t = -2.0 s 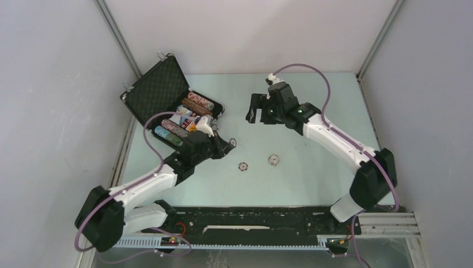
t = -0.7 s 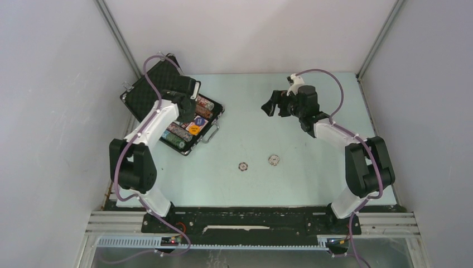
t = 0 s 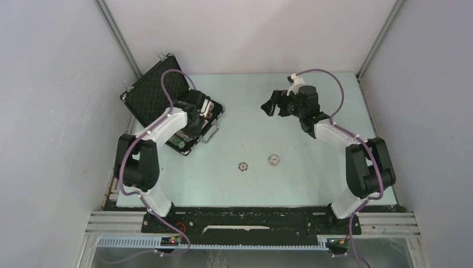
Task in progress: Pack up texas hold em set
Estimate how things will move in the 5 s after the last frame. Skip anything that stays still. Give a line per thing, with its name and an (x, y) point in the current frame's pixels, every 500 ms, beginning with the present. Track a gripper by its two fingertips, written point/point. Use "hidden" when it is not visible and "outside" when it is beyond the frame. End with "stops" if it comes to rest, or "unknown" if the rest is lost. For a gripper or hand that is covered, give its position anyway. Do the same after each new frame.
robot's left gripper: (193, 137)/(193, 137) (190, 139)/(190, 139) (182, 136)/(188, 138) (180, 121)/(197, 125) (177, 106)/(197, 108) (171, 104)/(191, 106) stops
robot's right gripper: (262, 106)/(277, 104) (262, 106)/(277, 105) (261, 106)/(275, 104) (260, 107)/(275, 105) (241, 127)/(258, 124) (234, 155)/(251, 148) (238, 165)/(254, 157) (237, 169)/(249, 163) stops

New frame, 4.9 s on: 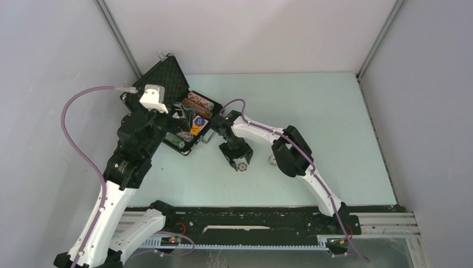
dark-edged poker chip: (242, 167) (243, 167) (244, 167) hidden hidden hidden hidden hidden hidden (228, 133) hidden
robot's left gripper: (172, 106)/(193, 108) (172, 106)/(194, 108) (172, 106)/(193, 107) (187, 107)/(202, 103) (221, 121)/(230, 118) (238, 132)/(245, 131) (244, 142)/(250, 142) (246, 145)/(249, 145) (246, 146)/(246, 146) (221, 129)/(221, 129) (200, 131)/(200, 131)
robot's right gripper: (237, 170)/(249, 163) (240, 169)/(247, 165) (245, 168)/(251, 164) (247, 155)/(253, 150) (250, 146)/(255, 140) (248, 147)/(254, 141) (248, 148)/(253, 141) (246, 149)/(252, 143) (244, 150)/(251, 143) (241, 147)/(255, 134) (238, 115)/(254, 109)

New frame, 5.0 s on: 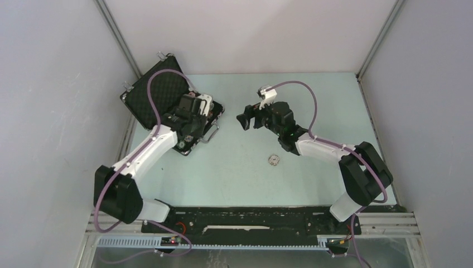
robot's left gripper: (200, 131)/(200, 131) (193, 132)/(193, 132) (192, 134)/(192, 134) (185, 134)/(189, 135) (184, 122)/(198, 125) (182, 110)/(203, 113) (187, 107)/(207, 111) (190, 108)/(209, 112) stops
robot's right gripper: (238, 116)/(254, 109) (245, 112)/(259, 107) (248, 111)/(261, 107) (248, 110)/(260, 106) (247, 111)/(259, 108) (243, 122)/(257, 119) (270, 134)/(289, 140) (280, 137)/(296, 147) (270, 153)/(285, 167) stops

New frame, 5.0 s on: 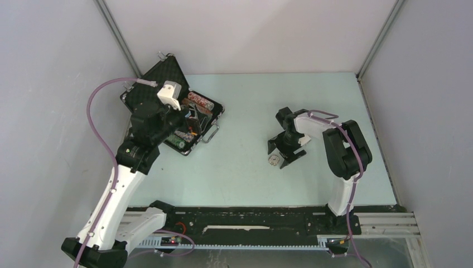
white poker chip: (274, 160) (273, 160) (272, 158) (272, 158) (271, 154) (272, 152) (266, 148) (264, 147) (264, 146) (256, 136) (243, 116)
robot's left gripper: (190, 110)/(210, 115) (190, 110)/(210, 115) (190, 110)/(210, 115) (193, 109)/(212, 113) (223, 138)/(233, 134) (255, 152)/(258, 149) (262, 152)/(264, 150) (260, 149)/(261, 148) (261, 147)/(261, 147) (258, 144)/(258, 144) (232, 104)/(232, 104)
robot's right gripper: (270, 154)/(281, 168) (270, 155)/(278, 166) (270, 157)/(275, 163) (270, 157)/(275, 163) (269, 153)/(274, 159) (269, 151)/(275, 157) (261, 147)/(268, 153) (260, 146)/(266, 153) (259, 145)/(266, 151) (263, 126)/(280, 138) (288, 130)/(305, 137)

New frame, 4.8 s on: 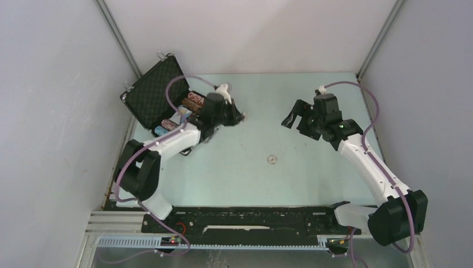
robot's left gripper: (243, 118)/(243, 118) (216, 110)/(216, 110) (214, 100)/(214, 100) (213, 103)/(213, 103) (209, 103)/(211, 103) (204, 102)/(220, 103) (209, 102)/(226, 106) (204, 116)/(221, 123) stops
robot's right gripper: (284, 123)/(301, 131) (290, 132)/(307, 139) (290, 132)/(307, 139) (290, 133)/(306, 139) (289, 134)/(304, 140) (274, 140)/(291, 143) (271, 149)/(288, 160) (266, 156)/(279, 168) (267, 152)/(278, 164) (269, 156)/(277, 164) (270, 157)/(275, 162)

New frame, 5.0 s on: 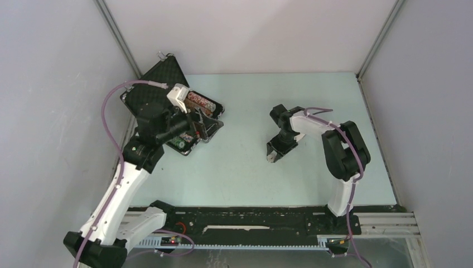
white poker chip: (271, 158) (265, 150) (254, 144) (251, 144) (250, 144) (246, 142) (237, 139) (224, 129) hidden hidden hidden
robot's left gripper: (207, 117)/(222, 122) (228, 139)/(238, 135) (241, 147)/(248, 143) (244, 143)/(247, 141) (247, 143)/(248, 142) (245, 143)/(245, 143) (236, 141)/(236, 141) (224, 128)/(224, 128) (211, 121)/(211, 121) (206, 100)/(206, 100) (214, 99)/(214, 99)
robot's right gripper: (270, 156)/(275, 161) (264, 146)/(269, 152) (253, 142)/(258, 148) (248, 142)/(253, 148) (247, 141)/(251, 148) (243, 137)/(253, 150) (246, 125)/(260, 138) (249, 113)/(267, 114) (253, 118)/(270, 115) (263, 113)/(279, 113) (265, 109)/(279, 111)

